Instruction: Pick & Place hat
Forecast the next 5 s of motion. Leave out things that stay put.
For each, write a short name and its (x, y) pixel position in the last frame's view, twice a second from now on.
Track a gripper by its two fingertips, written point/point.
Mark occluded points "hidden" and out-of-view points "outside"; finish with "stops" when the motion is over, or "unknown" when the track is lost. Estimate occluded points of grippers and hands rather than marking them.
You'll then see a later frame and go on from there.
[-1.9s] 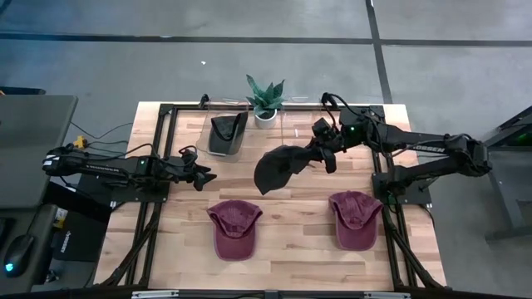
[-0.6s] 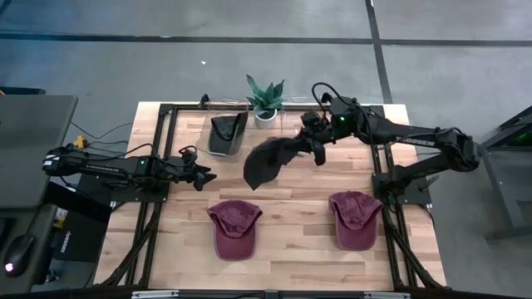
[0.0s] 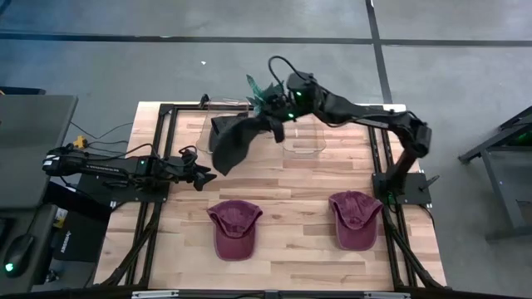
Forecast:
black cap: (234, 144) (220, 105) (206, 108) (197, 116) (199, 122) (202, 121) (205, 123) (210, 121) (215, 117) (218, 121) (221, 125)
robot's right gripper: (245, 125)/(245, 125) (225, 88)/(225, 88) (215, 88)/(215, 88) (209, 101)/(209, 101) (209, 104)/(209, 104) (210, 104)/(210, 104) (213, 103)/(213, 103) (225, 112)/(225, 112) (229, 109)/(229, 109) (236, 118)/(236, 118) (231, 119)/(233, 119)

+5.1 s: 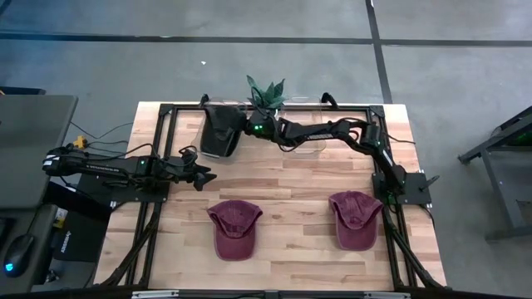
robot's right gripper: (231, 119)/(233, 120) (226, 124)/(232, 126) (227, 123)/(233, 125) (229, 122)/(235, 122) (237, 130)/(243, 129) (254, 137)/(260, 133) (288, 155)/(293, 147) (325, 168)/(331, 159) (328, 183)/(337, 176) (330, 200)/(343, 193) (330, 211)/(342, 204)

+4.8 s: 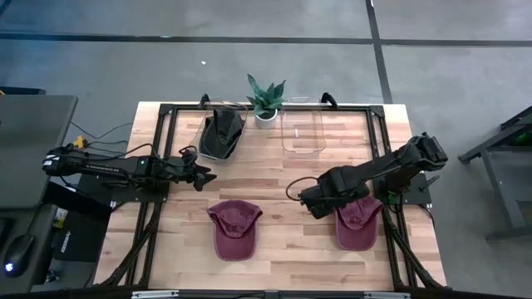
maroon cap: (356, 220) (356, 220) (356, 220) (356, 220) (357, 221) (358, 221) (357, 222) (351, 218) (339, 207) (326, 179) (317, 137)
robot's right gripper: (333, 208)/(346, 201) (328, 210)/(340, 204) (326, 212)/(339, 208) (326, 214)/(339, 210) (333, 217)/(345, 211) (336, 222)/(344, 218) (338, 224)/(340, 223) (332, 222)/(332, 222) (325, 209)/(326, 209) (320, 187)/(320, 187) (308, 146)/(309, 146)

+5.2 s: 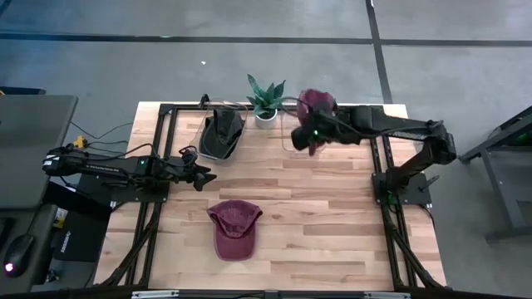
maroon cap: (316, 119) (311, 120) (307, 122) (306, 127) (305, 131) stops
robot's right gripper: (307, 128)/(307, 128) (298, 119)/(298, 118) (295, 125)/(296, 124) (299, 126)/(303, 125) (297, 129)/(306, 126) (297, 131)/(308, 126) (297, 138)/(308, 132) (294, 158)/(305, 151) (303, 182)/(313, 173) (291, 209)/(299, 200) (287, 225)/(295, 219)

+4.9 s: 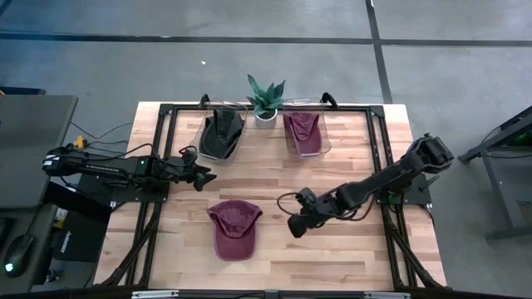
robot's right gripper: (289, 225)/(297, 219) (266, 217)/(276, 214) (250, 219)/(261, 217) (250, 219)/(261, 220) (243, 219)/(254, 220) (242, 218)/(253, 219) (242, 220)/(251, 221) (247, 221)/(247, 221) (246, 223)/(247, 223) (243, 222)/(243, 222) (240, 218)/(240, 218)

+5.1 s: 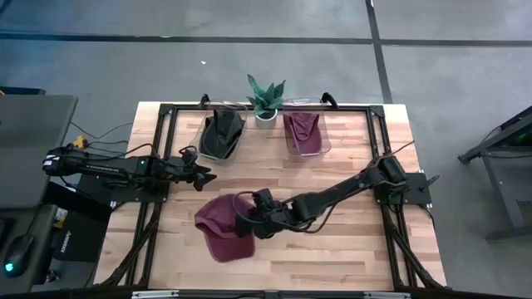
maroon cap: (226, 227) (258, 201) (303, 172) (318, 154) (316, 133) (311, 122) (305, 125) (303, 127) stops
robot's right gripper: (241, 216)/(241, 216) (272, 193)/(273, 193) (319, 163)/(319, 163) (334, 146)/(334, 146) (333, 120)/(333, 120) (326, 111)/(326, 111) (317, 115)/(317, 115) (314, 119)/(315, 119) (313, 121)/(319, 121) (321, 119)/(331, 120) (322, 132)/(330, 129)

